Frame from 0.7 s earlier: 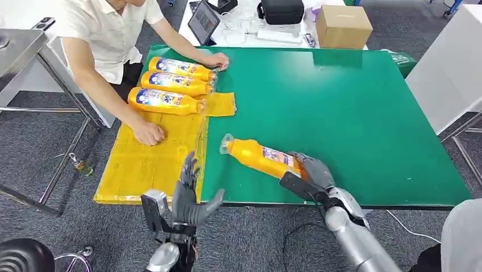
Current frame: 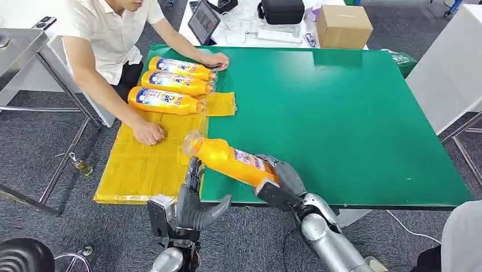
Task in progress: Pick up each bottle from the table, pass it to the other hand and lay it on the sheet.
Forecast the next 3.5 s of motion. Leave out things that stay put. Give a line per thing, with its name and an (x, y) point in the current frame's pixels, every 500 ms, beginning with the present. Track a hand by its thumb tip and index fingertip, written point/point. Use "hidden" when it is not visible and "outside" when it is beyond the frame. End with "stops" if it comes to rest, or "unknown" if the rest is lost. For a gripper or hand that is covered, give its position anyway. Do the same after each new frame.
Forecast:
orange juice bottle: (234, 162) (224, 168) (214, 173) (204, 179) (175, 170) (185, 145) (185, 137) (180, 154)
left robot hand: (229, 197)/(196, 158) (226, 191)/(194, 161) (222, 186)/(192, 164) (219, 180)/(190, 168) (190, 166)/(160, 158) (202, 154)/(181, 136) (195, 150)/(176, 122) (186, 168)/(184, 140)
right robot hand: (258, 186)/(256, 156) (247, 193)/(240, 158) (236, 201)/(225, 160) (225, 208)/(209, 162) (234, 188)/(255, 142) (306, 137)/(385, 108) (306, 137)/(389, 110) (290, 141)/(360, 111)
human hand on the left: (164, 132)/(161, 139) (164, 132)/(161, 139) (164, 132)/(161, 139) (163, 131)/(160, 139) (135, 129)/(132, 137) (130, 124)/(133, 135) (126, 125)/(120, 137) (126, 125)/(120, 137)

